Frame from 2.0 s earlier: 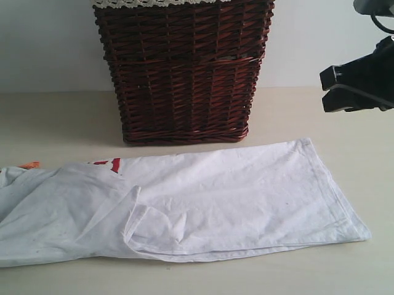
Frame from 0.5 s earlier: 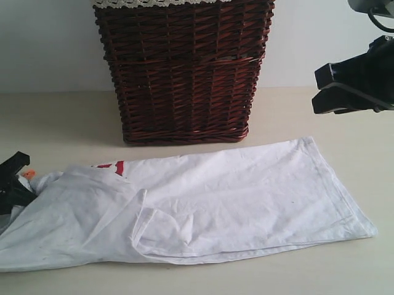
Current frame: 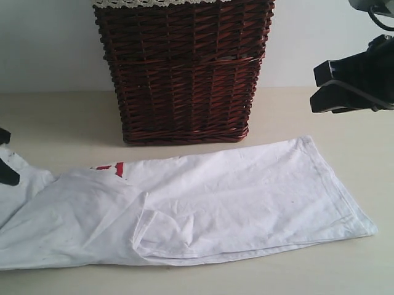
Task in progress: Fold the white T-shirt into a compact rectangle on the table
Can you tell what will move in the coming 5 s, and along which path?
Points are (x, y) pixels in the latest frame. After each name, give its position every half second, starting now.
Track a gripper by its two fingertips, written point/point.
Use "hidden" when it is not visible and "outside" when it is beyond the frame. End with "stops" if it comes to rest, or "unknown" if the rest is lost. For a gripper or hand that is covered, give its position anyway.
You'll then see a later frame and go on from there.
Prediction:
white T-shirt with red lettering: (182, 206) (182, 194) (251, 212) (251, 212) (251, 212) (251, 212) (249, 212) (251, 210) (255, 206) (259, 203) (259, 203)
robot's left gripper: (17, 182)/(21, 179) (75, 113)/(80, 110) (289, 136)/(337, 133) (241, 85)/(259, 89) outside (91, 26)/(92, 26) (89, 46)/(90, 47) (89, 47)/(90, 47) (89, 53)/(90, 54) (39, 136)/(40, 136) (14, 144)/(14, 145)
robot's right gripper: (309, 105)/(329, 107) (308, 106)/(328, 107) (344, 61)/(367, 62) (363, 78)/(387, 78) (362, 108)/(385, 108) (293, 199)/(334, 204) (296, 212)/(310, 214) (297, 189)/(299, 189) (302, 131)/(311, 130) (298, 188)/(324, 190) (302, 182)/(305, 182)

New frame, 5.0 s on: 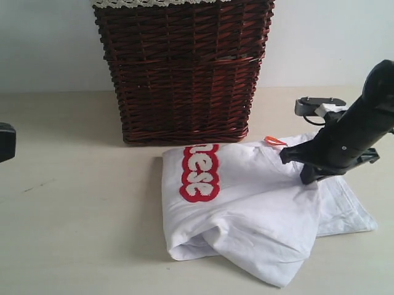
white T-shirt with red lettering: (259, 203) (293, 190) (303, 189) (318, 186) (325, 182) stops
robot's left gripper: (14, 144)/(14, 145) (14, 144)/(14, 145) outside outside outside outside stops
robot's right gripper: (302, 182)/(305, 182) (347, 142)/(350, 142) (280, 137)/(282, 137) (289, 209)/(289, 209) (311, 192)/(312, 192) (327, 103)/(327, 103) outside stops

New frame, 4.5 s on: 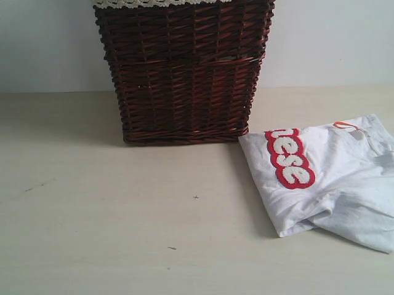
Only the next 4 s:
robot's right gripper: outside outside outside outside outside outside (270, 18)/(270, 18) outside outside

